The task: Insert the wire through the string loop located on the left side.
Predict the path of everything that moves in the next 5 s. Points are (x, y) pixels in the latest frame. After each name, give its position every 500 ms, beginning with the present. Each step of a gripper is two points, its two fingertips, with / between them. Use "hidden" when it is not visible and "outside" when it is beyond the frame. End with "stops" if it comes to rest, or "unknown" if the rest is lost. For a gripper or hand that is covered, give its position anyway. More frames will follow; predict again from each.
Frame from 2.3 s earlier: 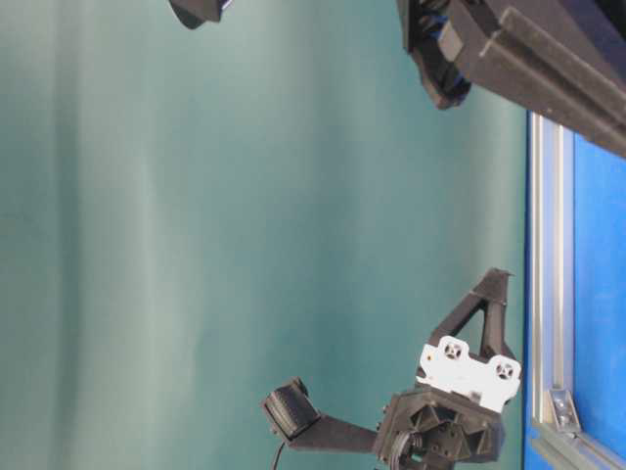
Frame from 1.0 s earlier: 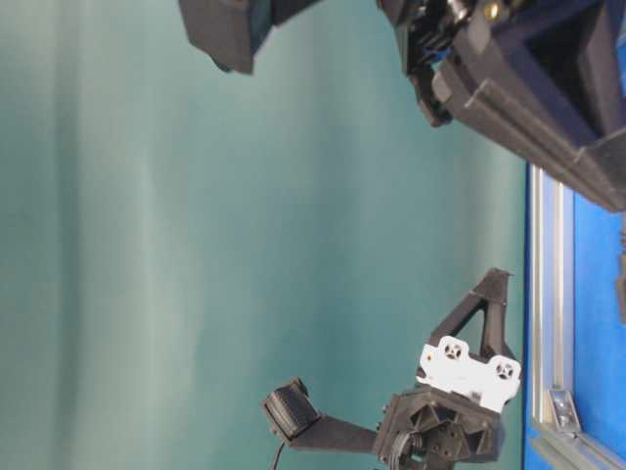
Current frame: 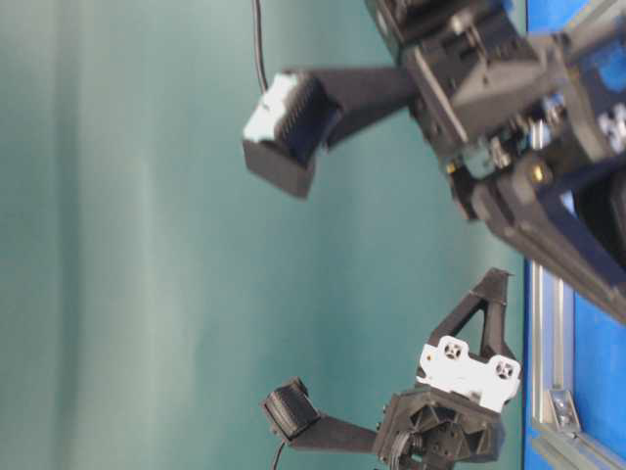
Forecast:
left gripper: (498, 269)/(502, 270) (498, 269)/(502, 270) (498, 269)/(502, 270) (498, 269)/(502, 270) (498, 269)/(502, 270) (500, 271)/(504, 272) (502, 274)/(506, 275) (504, 276)/(508, 277) (505, 277)/(509, 278) (482, 383)/(485, 384) outside

